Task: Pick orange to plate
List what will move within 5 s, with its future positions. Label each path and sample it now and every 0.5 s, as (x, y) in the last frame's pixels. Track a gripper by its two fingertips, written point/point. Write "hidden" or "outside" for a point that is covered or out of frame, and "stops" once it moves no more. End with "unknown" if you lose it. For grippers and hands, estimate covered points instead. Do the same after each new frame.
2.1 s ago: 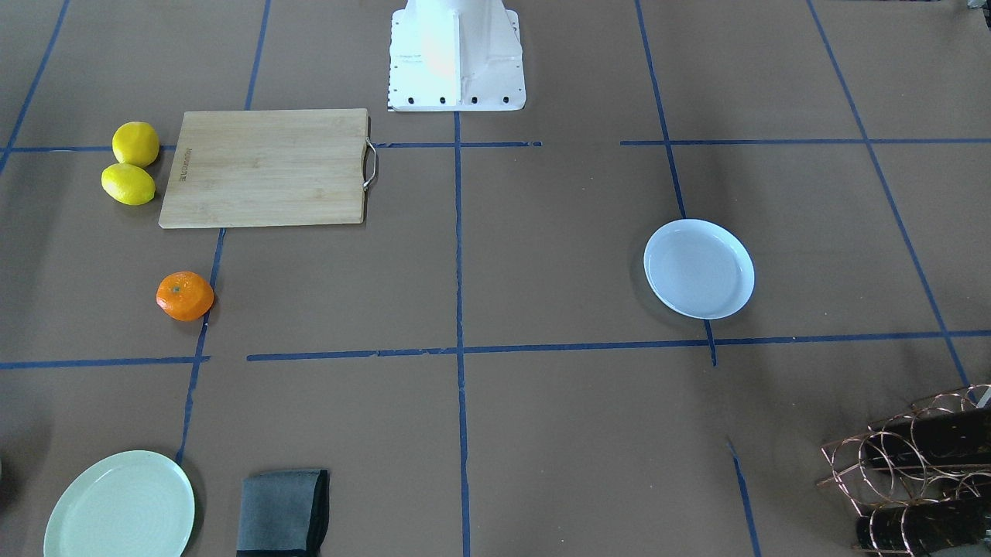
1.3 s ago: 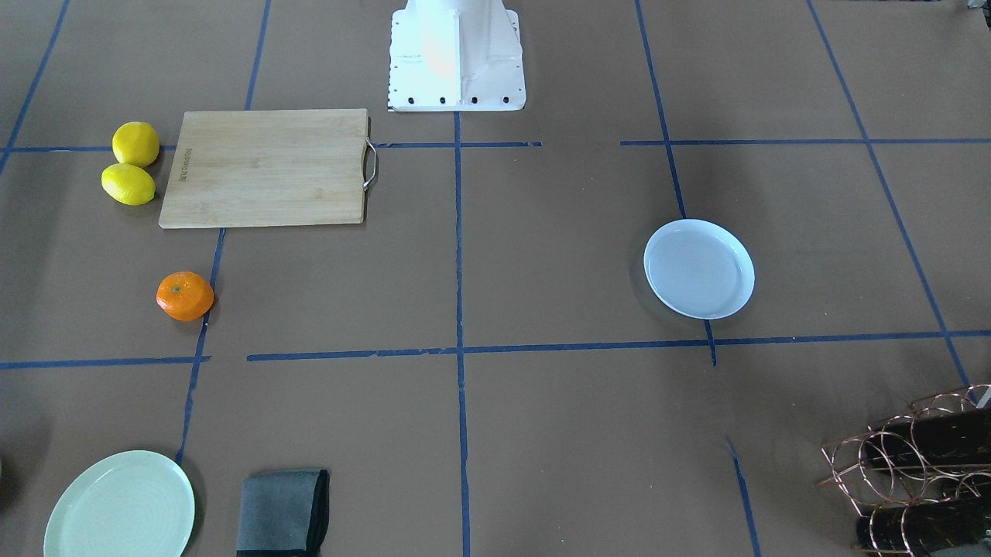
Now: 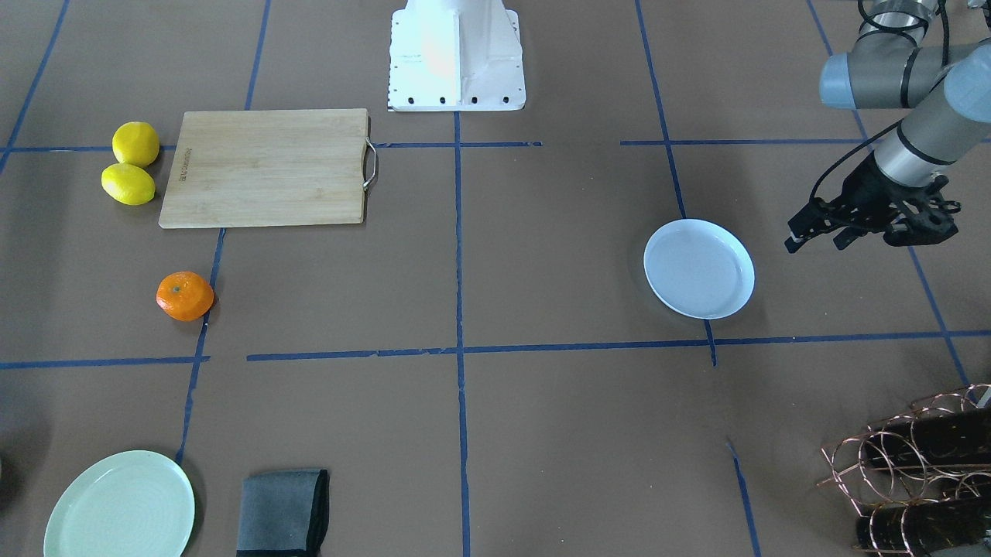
pale blue plate: (698, 269) (698, 269) (698, 269) (698, 269) (698, 269) (698, 269) (710, 276) (723, 283) (689, 293) (612, 300) (554, 290)
robot's left gripper: (837, 246)/(791, 249) (798, 260)/(754, 264) (779, 264)/(740, 267) (762, 263)/(727, 266) (759, 265)/(729, 267) (756, 266)/(733, 268) (743, 265)/(741, 265) (780, 262)/(778, 262) (763, 282)/(762, 283) (617, 264)/(616, 264) (523, 248)/(521, 248)

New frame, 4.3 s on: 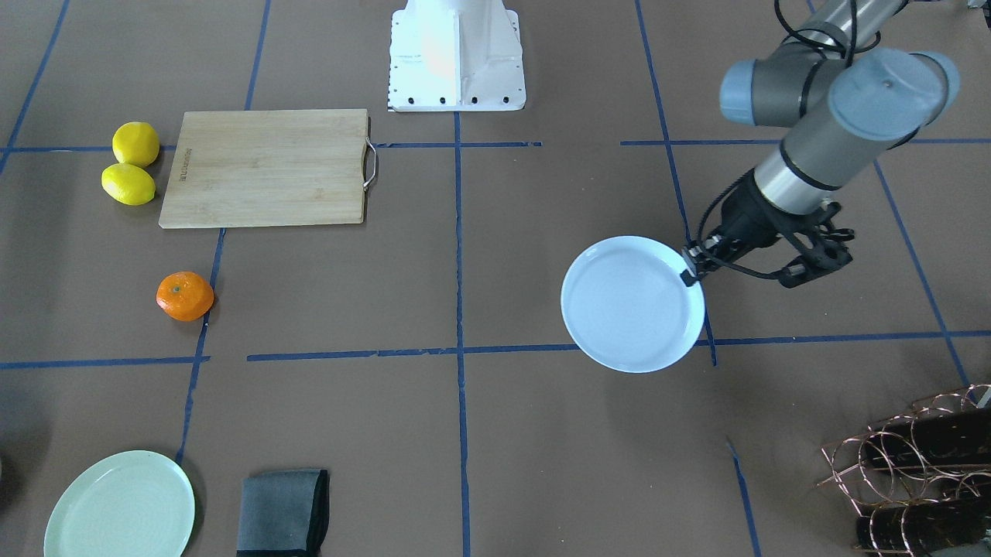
pale blue plate: (632, 303) (574, 294) (517, 284) (459, 275) stops
robot's left gripper: (683, 280)/(682, 280) (538, 245)/(537, 246) (511, 254)/(510, 254) (509, 252)/(507, 253) (566, 266)/(526, 276) (648, 262)/(595, 272) (738, 249)/(676, 257) (822, 248)/(753, 256) stops
robot's right gripper: outside outside outside outside outside outside (105, 258)/(39, 268) (175, 278)/(110, 287) (206, 288)/(144, 297) (213, 293)/(153, 301) (216, 292)/(157, 300)

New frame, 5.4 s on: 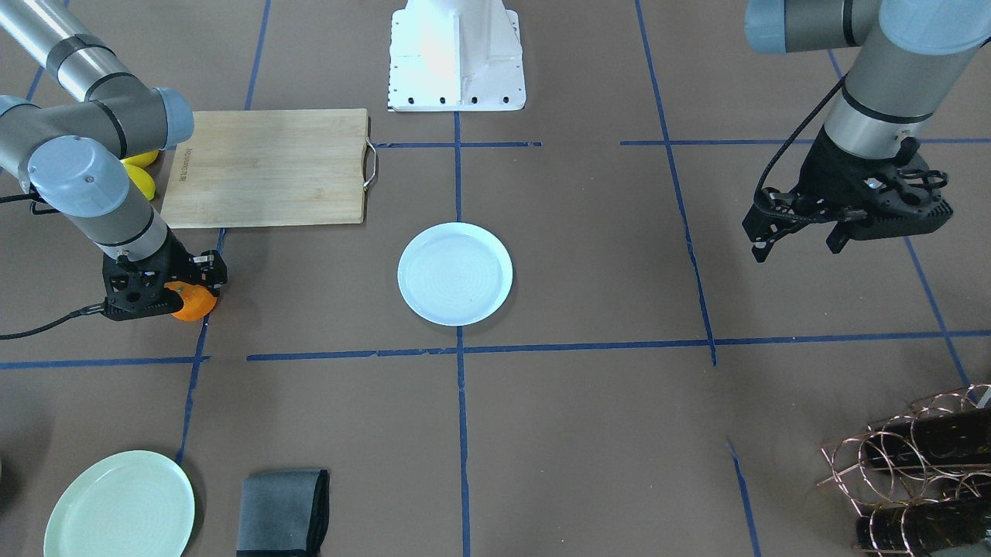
orange: (189, 297) (259, 296) (328, 296) (384, 291) (424, 281) (454, 274) stops
robot's left gripper: (829, 249)/(759, 256) (835, 248)/(765, 255) (913, 244)/(838, 248) outside/(932, 225) outside/(961, 223) outside/(974, 225) outside outside outside stops
robot's right gripper: (218, 293)/(163, 301) (245, 295)/(196, 305) (330, 289)/(282, 301) (435, 286)/(390, 297) (473, 272)/(431, 282) (481, 267)/(430, 279) (460, 271)/(399, 282) (294, 287)/(222, 301) (103, 293)/(25, 311) outside outside

